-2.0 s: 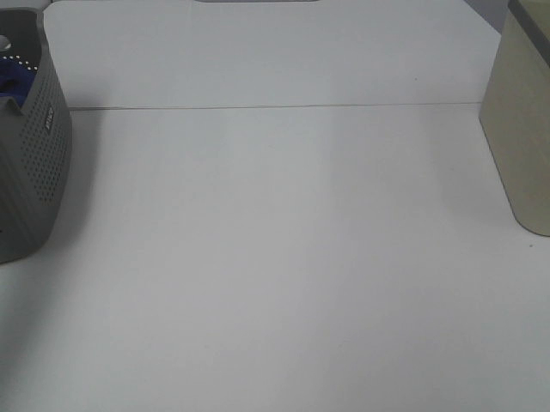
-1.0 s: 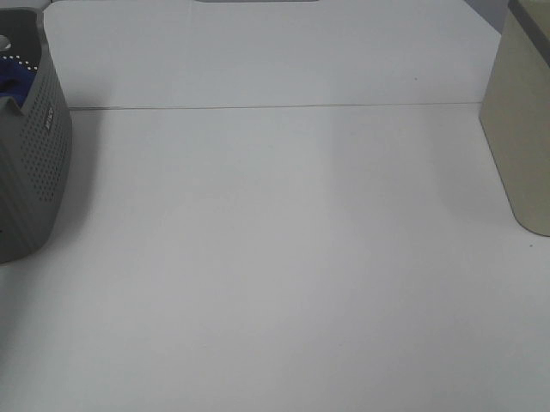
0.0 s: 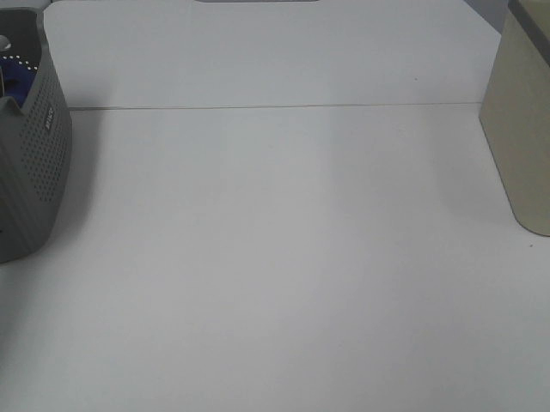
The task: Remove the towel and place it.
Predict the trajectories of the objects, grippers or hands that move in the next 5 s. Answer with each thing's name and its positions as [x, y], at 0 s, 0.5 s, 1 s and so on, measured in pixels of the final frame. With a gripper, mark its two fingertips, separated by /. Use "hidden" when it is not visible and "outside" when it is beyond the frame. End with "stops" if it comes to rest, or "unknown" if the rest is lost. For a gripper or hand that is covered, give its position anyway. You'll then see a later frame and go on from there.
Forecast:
blue towel: [14, 84] [14, 84] [14, 82] [12, 62] [52, 38] [112, 45] [140, 50] [159, 55] [158, 56] [165, 54] [176, 52]
right gripper: outside outside outside outside outside outside [455, 154]/[510, 115] [339, 50]/[372, 19] [251, 82]/[281, 51] [262, 75]/[280, 51] [307, 51]/[309, 37]

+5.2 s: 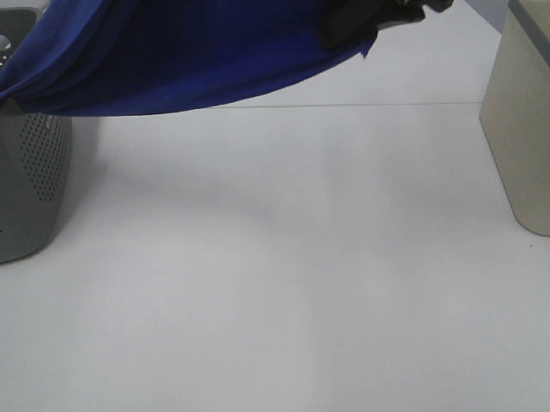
blue towel: [180, 51] [248, 68] [317, 84] [325, 91] [281, 88] [259, 74] [272, 57] [277, 52] [281, 57] [277, 62] [271, 64]

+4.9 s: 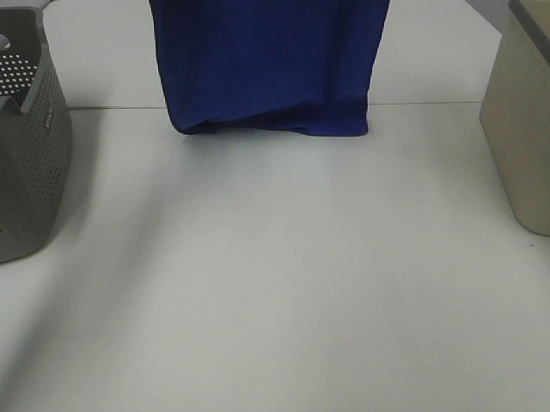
blue towel: [268, 64] [271, 66] [265, 74] [266, 105] [268, 166] [277, 245] [288, 294] stops
left gripper: outside outside outside outside [72, 163]/[82, 158] [68, 340]/[80, 335] [64, 410]/[75, 410] [78, 410]/[88, 410] [87, 410]/[107, 410] [78, 410]/[124, 410] [69, 410]/[141, 410]
right gripper: outside outside outside outside [460, 155]/[469, 163] [497, 309]/[508, 318] [520, 410]/[530, 410] [522, 410]/[533, 410] [520, 410]/[535, 410] [513, 410]/[541, 410] [506, 410]/[547, 410]

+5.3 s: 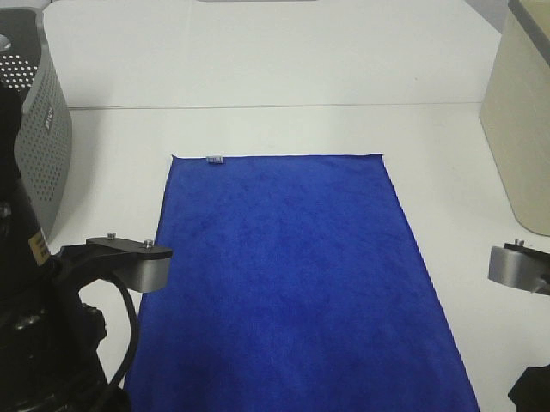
left gripper: [64, 410]/[150, 410] [49, 344]/[134, 344] [27, 142]/[100, 142] [10, 124]/[86, 120] [71, 113]/[136, 107] [131, 112]/[185, 103] [143, 142]/[191, 132] [138, 167]/[184, 156] [135, 172]/[180, 161] [134, 175]/[180, 164] [152, 174]/[196, 163]
right gripper: [503, 410]/[548, 410] [483, 309]/[537, 311] [436, 112]/[498, 110] [419, 105]/[494, 106] [419, 85]/[483, 100] [416, 79]/[468, 105] [394, 117]/[440, 134] [372, 145]/[416, 156] [376, 158]/[418, 170] [375, 162]/[416, 176] [364, 158]/[401, 174]

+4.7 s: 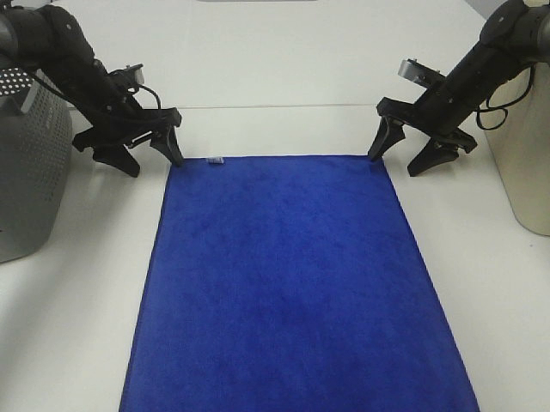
blue towel: [288, 298] [288, 298] [289, 298] [290, 296] [300, 282] [295, 263] [294, 263] [294, 268] stops
left gripper: [136, 176]/[181, 166] [166, 173]/[208, 160] [190, 173]/[210, 165] [206, 171]/[212, 168] [207, 134]/[212, 130] [209, 88]/[215, 84] [213, 89]/[220, 85] [216, 95]/[223, 90] [216, 104]/[223, 99] [213, 103]/[223, 94] [210, 100]/[223, 87]
right gripper: [371, 160]/[412, 175] [357, 156]/[391, 173] [354, 164]/[371, 174] [352, 167]/[356, 171] [357, 123]/[362, 127] [361, 83]/[367, 90] [358, 81]/[365, 88] [355, 91]/[363, 99] [355, 92]/[363, 101] [354, 98]/[361, 110] [354, 105]/[358, 122]

